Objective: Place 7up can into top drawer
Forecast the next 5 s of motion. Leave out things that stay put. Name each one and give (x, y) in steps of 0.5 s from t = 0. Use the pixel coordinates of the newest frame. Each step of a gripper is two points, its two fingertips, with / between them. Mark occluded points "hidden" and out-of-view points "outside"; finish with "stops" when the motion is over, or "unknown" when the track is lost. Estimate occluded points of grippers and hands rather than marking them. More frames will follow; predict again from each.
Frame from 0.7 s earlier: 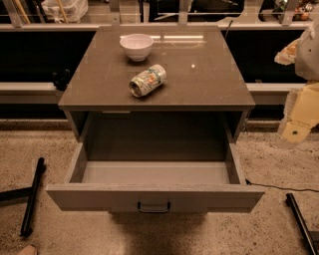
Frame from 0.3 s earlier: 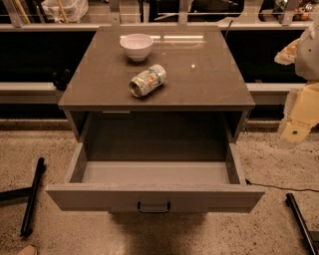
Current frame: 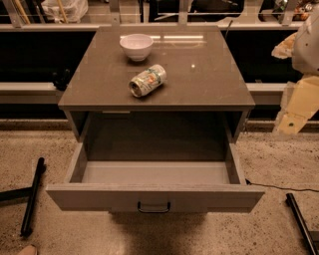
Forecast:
7up can: (148, 81) (148, 81) (148, 81) (148, 81) (148, 81) (148, 81) (148, 81) (147, 81) (147, 82) (147, 83) (154, 87)
robot gripper: (281, 138)/(273, 54) (263, 115)/(254, 41) (247, 103)/(236, 36) (230, 97)/(216, 33) (211, 91)/(190, 28) (197, 93)/(174, 36) (182, 96)/(159, 43) (170, 96)/(147, 52) (161, 93)/(145, 65) (155, 91)/(144, 73) (163, 96)/(152, 76)

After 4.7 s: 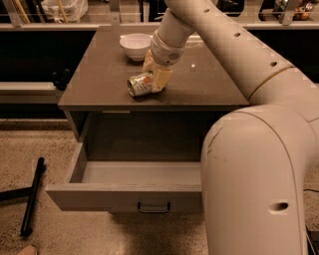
7up can: (147, 83) (157, 89) (167, 96) (174, 102) (170, 118) (165, 138) (160, 152) (161, 158) (162, 160) (165, 155) (176, 157)
robot gripper: (156, 91)/(145, 73) (166, 98)/(155, 78) (177, 106)/(166, 84) (184, 112)/(173, 89) (179, 128)/(169, 106) (172, 148)/(164, 127) (168, 162)/(161, 141) (167, 168)/(161, 148) (167, 169)/(162, 150) (170, 164)/(166, 147) (174, 168)/(172, 145)

